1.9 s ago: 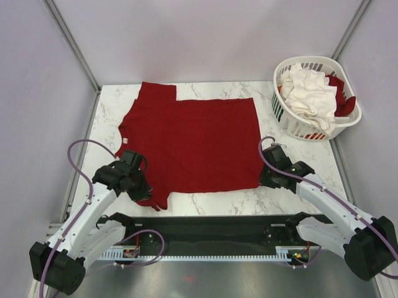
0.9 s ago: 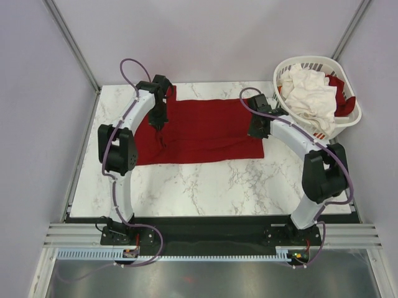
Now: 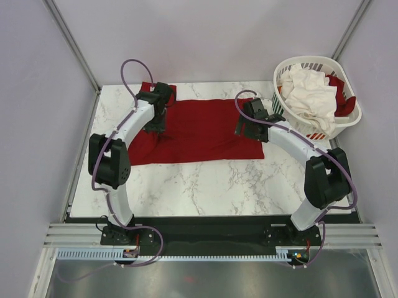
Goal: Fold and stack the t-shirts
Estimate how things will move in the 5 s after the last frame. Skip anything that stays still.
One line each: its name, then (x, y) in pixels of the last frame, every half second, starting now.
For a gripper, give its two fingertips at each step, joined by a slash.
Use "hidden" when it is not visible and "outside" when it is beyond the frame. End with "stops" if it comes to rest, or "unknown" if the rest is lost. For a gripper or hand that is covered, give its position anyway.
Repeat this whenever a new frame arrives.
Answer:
dark red t-shirt: (190, 130) (190, 129) (191, 129) (189, 127) (189, 127) (187, 128) (187, 131) (192, 145) stops
robot's left gripper: (149, 133)/(157, 134) (147, 140)/(159, 142) (151, 134)/(151, 134) (115, 126)/(132, 127) (119, 159)/(135, 154) (123, 160)/(130, 156) (124, 157)/(124, 157) (124, 174)/(137, 160) (119, 129)/(132, 117) (132, 102)/(143, 92) (142, 102)/(150, 93)
robot's right gripper: (240, 133)/(258, 137) (236, 142)/(252, 146) (237, 143)/(253, 147) (237, 145)/(254, 148) (243, 151)/(259, 155) (254, 155)/(263, 158) (259, 155)/(259, 155) (262, 163)/(280, 170) (255, 151)/(275, 157) (253, 145)/(273, 151) (251, 148)/(271, 154)

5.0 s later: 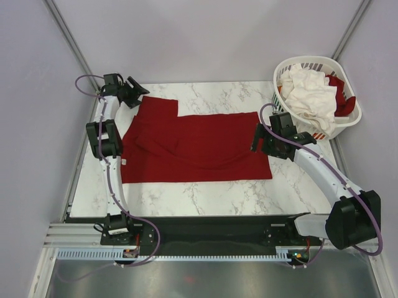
dark red t-shirt: (192, 146) (192, 146) (192, 145) (192, 145) (192, 146) (192, 146) (192, 144) (193, 150) (193, 156) (193, 158) (192, 160)
robot's left gripper: (142, 102)/(150, 93) (152, 99)/(152, 99) (152, 99)/(152, 99) (142, 87)/(142, 87) (142, 92)/(142, 92) (141, 93)/(141, 93) (139, 85)/(139, 85) (139, 108)/(139, 108) (135, 125)/(135, 125) (130, 143)/(130, 143) (118, 159)/(129, 154)
robot's right gripper: (251, 148)/(271, 154) (251, 149)/(271, 154) (251, 149)/(271, 154) (242, 113)/(261, 117) (245, 113)/(260, 117) (255, 113)/(256, 114) (255, 111)/(255, 111) (259, 112)/(259, 112) (263, 129)/(263, 129) (268, 144)/(268, 144) (262, 154)/(280, 162)

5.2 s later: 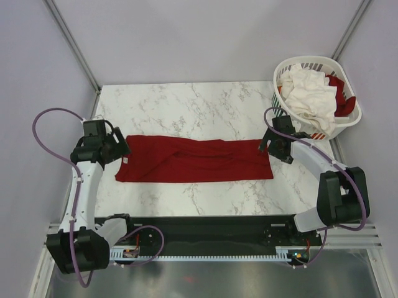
robot's left gripper: (110, 159)/(127, 150) (126, 157)/(136, 151) (129, 156)/(136, 152) (131, 150)/(135, 147) (130, 144)/(130, 144) (122, 140)/(123, 140) (132, 153)/(137, 149) (135, 153)/(138, 151) (131, 147)/(131, 147) (118, 155)/(129, 148) (125, 161)/(136, 153)
robot's right gripper: (263, 150)/(281, 159) (250, 145)/(267, 151) (241, 149)/(258, 154) (239, 151)/(255, 156) (240, 156)/(255, 159) (251, 164)/(262, 167) (238, 184)/(252, 185) (240, 179)/(255, 180) (242, 179)/(257, 180) (240, 170)/(255, 171) (241, 152)/(256, 155)

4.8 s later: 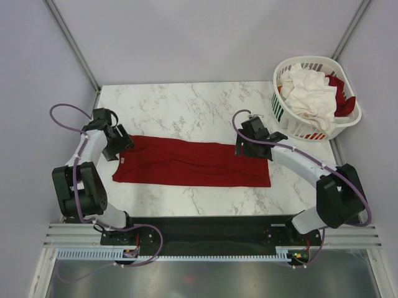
dark red t-shirt: (190, 162) (189, 160) (183, 159) (178, 158) (178, 158) (178, 158) (178, 158) (187, 150) (199, 139) stops
robot's left gripper: (118, 158)/(132, 149) (131, 162)/(141, 154) (153, 112)/(161, 105) (163, 95)/(174, 85) (145, 81)/(159, 72) (150, 148)/(166, 140) (145, 159)/(162, 153) (144, 169)/(161, 162) (148, 168)/(165, 162) (158, 181)/(174, 175) (164, 189)/(178, 184)
robot's right gripper: (238, 152)/(255, 154) (239, 154)/(254, 157) (178, 190)/(192, 185) (193, 206)/(212, 196) (185, 126)/(204, 123) (187, 110)/(201, 111) (180, 107)/(190, 110) (197, 103)/(197, 103) (211, 90)/(224, 96) (226, 125)/(242, 130) (208, 181)/(221, 181)

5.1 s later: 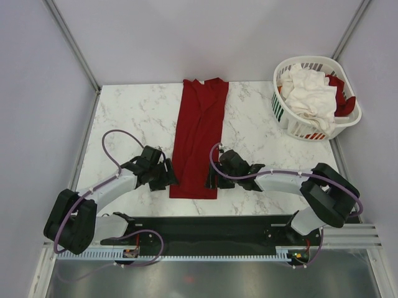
dark red t-shirt: (199, 139) (199, 139) (199, 139) (201, 144) (205, 152) (205, 144) (205, 130) (205, 128) stops
robot's left gripper: (165, 187)/(178, 183) (167, 186)/(178, 182) (170, 186)/(179, 183) (178, 188)/(178, 188) (181, 201)/(181, 201) (187, 182)/(187, 182) (189, 152)/(189, 152) (185, 136)/(185, 136) (182, 130)/(190, 127) (171, 111)/(185, 106) (185, 143)/(190, 142)
robot's right gripper: (205, 187)/(216, 186) (212, 195)/(218, 195) (211, 192)/(212, 192) (215, 193)/(215, 193) (236, 205)/(236, 205) (232, 182)/(232, 182) (232, 145)/(232, 145) (226, 129)/(226, 129) (218, 123)/(232, 125) (230, 112)/(246, 115) (222, 138)/(222, 138)

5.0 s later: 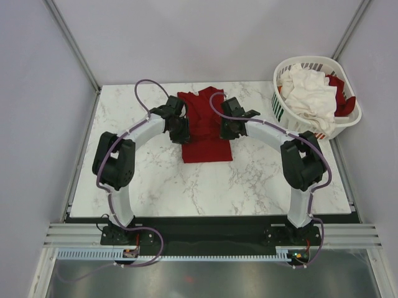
dark red t-shirt: (205, 126) (205, 126) (205, 126) (205, 126) (205, 126) (205, 126) (205, 126) (204, 126) (204, 127) (205, 138) (206, 149)
robot's left gripper: (185, 143)/(190, 142) (188, 140)/(192, 140) (182, 101)/(194, 100) (185, 142)/(197, 142) (181, 163)/(193, 161) (179, 159)/(193, 156) (179, 161)/(190, 159) (183, 159)/(189, 158) (188, 159)/(188, 159) (186, 171)/(186, 171) (184, 173)/(184, 173)
robot's right gripper: (222, 138)/(222, 138) (217, 132)/(217, 132) (214, 103)/(224, 105) (223, 134)/(234, 136) (228, 158)/(240, 159) (225, 157)/(237, 159) (225, 157)/(236, 158) (224, 156)/(235, 158) (226, 159)/(228, 159) (231, 170)/(231, 170) (237, 169)/(237, 169)

